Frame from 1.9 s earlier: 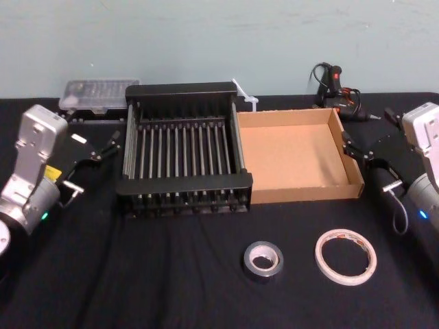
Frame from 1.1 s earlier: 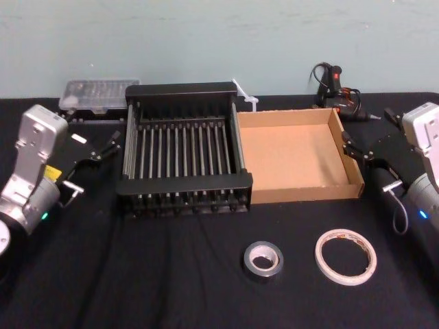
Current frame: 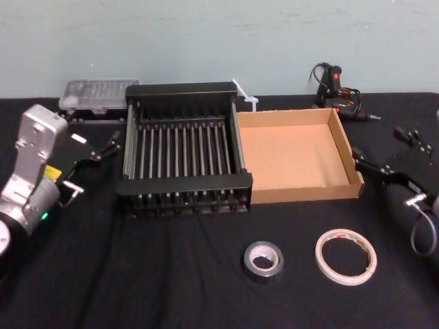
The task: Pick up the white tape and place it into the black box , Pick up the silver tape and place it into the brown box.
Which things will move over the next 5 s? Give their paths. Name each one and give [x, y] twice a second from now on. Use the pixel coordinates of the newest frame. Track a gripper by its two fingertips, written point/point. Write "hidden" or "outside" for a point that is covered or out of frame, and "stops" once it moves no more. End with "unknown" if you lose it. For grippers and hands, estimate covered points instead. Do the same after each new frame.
robot's right gripper: [361, 152]/[400, 135] [370, 187]/[408, 168] [360, 223]/[395, 201] [352, 239]/[384, 217] [348, 246]/[380, 224] [347, 247]/[379, 226] [346, 248]/[377, 227] [346, 248]/[377, 227] [348, 246]/[375, 228] [355, 241]/[368, 233] [362, 239]/[365, 237]

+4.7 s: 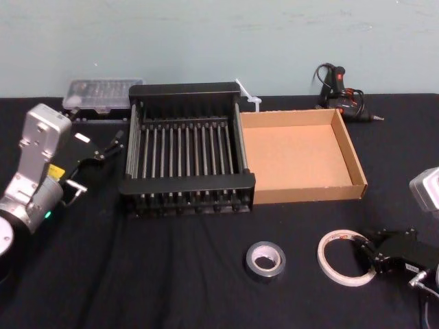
white tape roll: [346, 257] [345, 256] [344, 248] [342, 216] [338, 183] [324, 161] [295, 143] [256, 137] [228, 134] [217, 141] [214, 154]
robot's right gripper: [359, 240]/[366, 235] [362, 239]/[365, 237] [363, 232]/[367, 230] [362, 199]/[366, 196] [360, 165]/[364, 163] [348, 147]/[352, 145] [316, 127]/[320, 124] [274, 119]/[278, 117] [242, 117]/[246, 114] [227, 111]/[230, 108] [227, 111]/[231, 109]

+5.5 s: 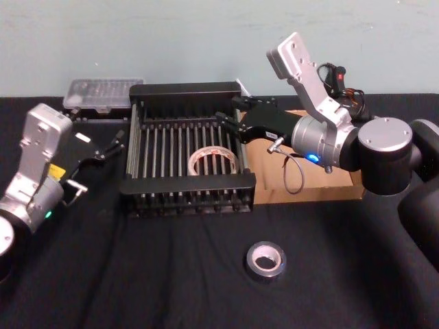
robot's right gripper: [221, 115]/[234, 104] [214, 121]/[241, 99] [222, 119]/[252, 96] [257, 134]/[287, 109] [283, 184]/[311, 156] [280, 231]/[305, 202] [272, 250]/[297, 220] [267, 258]/[291, 228] [263, 258]/[287, 229] stops

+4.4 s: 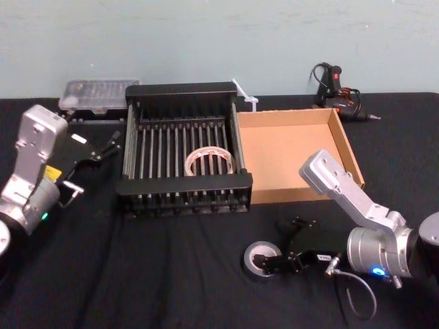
silver tape roll: [264, 261] [264, 261] [264, 261] [266, 258] [270, 249] [274, 240] [287, 203] [299, 166] [304, 155] [303, 161] [303, 163]
robot's right gripper: [261, 258]/[285, 229] [261, 258]/[285, 229] [263, 255]/[283, 231] [268, 249]/[278, 237] [272, 246]/[277, 240] [279, 227]/[284, 223] [298, 178]/[303, 175] [309, 149]/[315, 146] [317, 140]/[323, 138] [317, 140]/[324, 138] [309, 142]/[329, 135]

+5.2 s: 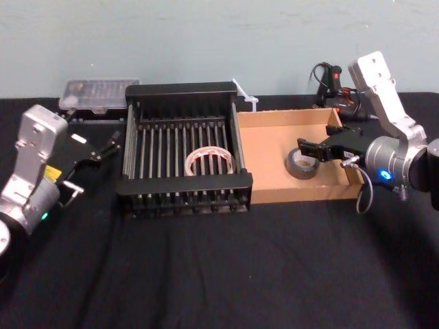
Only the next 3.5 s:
robot's right gripper: [305, 144]/[332, 133] [306, 141]/[340, 127] [342, 107]/[385, 91] [360, 123]/[403, 109] stops

